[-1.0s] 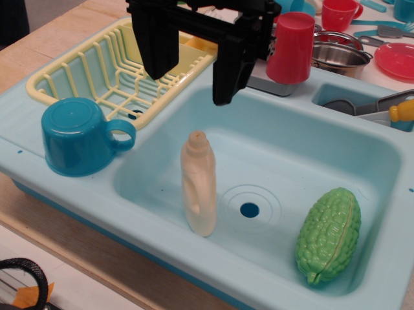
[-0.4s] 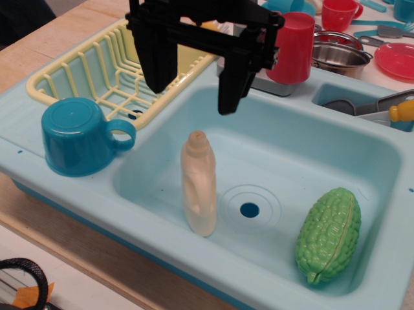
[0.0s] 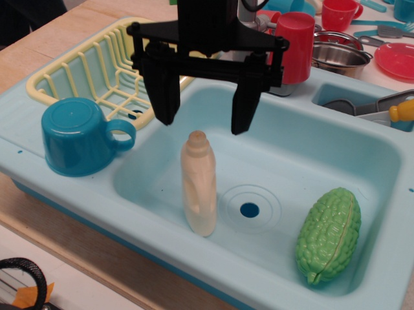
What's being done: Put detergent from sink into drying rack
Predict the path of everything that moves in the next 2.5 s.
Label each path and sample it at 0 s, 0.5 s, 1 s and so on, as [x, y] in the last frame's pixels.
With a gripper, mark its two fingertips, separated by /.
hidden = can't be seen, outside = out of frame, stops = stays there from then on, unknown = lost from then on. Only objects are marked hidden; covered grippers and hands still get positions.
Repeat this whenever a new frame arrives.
cream detergent bottle: [199, 185] [199, 185] [204, 184] [193, 160] [186, 56] [143, 29]
black robot gripper: [168, 124]/[238, 134] [166, 166]/[234, 167] [184, 181]/[230, 179] [173, 152]/[219, 153] [166, 43]/[214, 52] [120, 5]/[164, 13]

